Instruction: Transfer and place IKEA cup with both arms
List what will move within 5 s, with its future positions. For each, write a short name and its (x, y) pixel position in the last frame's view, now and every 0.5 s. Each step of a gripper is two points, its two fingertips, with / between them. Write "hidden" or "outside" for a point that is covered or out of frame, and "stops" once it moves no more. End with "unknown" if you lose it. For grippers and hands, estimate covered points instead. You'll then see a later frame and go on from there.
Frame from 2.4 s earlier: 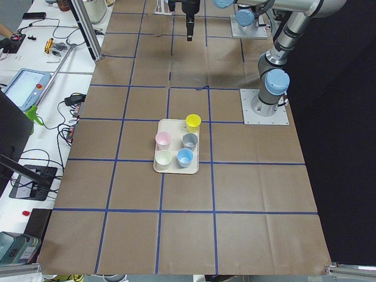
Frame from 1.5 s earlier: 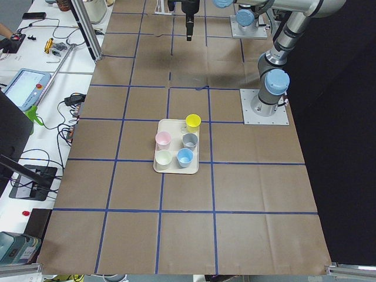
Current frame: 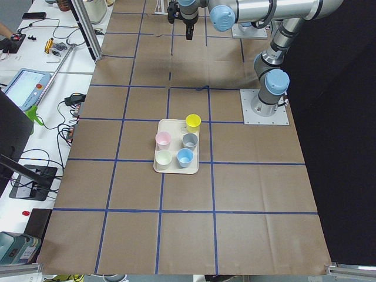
light blue cup: hidden hidden hidden hidden hidden hidden hidden hidden hidden (189, 15) (185, 41)
black gripper: (189, 40)/(189, 36) (189, 32)/(189, 28) (190, 24)/(190, 20) (190, 16)/(190, 13) (188, 11)/(188, 7) (187, 7)/(187, 3) (187, 5)/(187, 2) (188, 7)/(188, 5) (188, 11)/(188, 9) (189, 14)/(189, 12) (185, 39)/(185, 37)

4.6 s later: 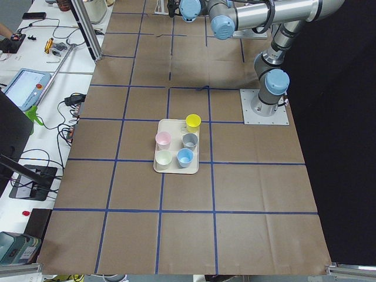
light blue cup: (189, 15) (184, 45) (180, 75) (175, 99) (172, 113) (170, 119) stops
black gripper: (189, 15)/(189, 13) (184, 43)/(184, 41) (179, 71)/(179, 69) (175, 93)/(175, 91) (171, 108)/(171, 106) (170, 115)/(170, 112) (170, 117)/(170, 114) (170, 119)/(170, 115) (172, 112)/(172, 108) (175, 100)/(175, 97) (178, 74)/(177, 70)

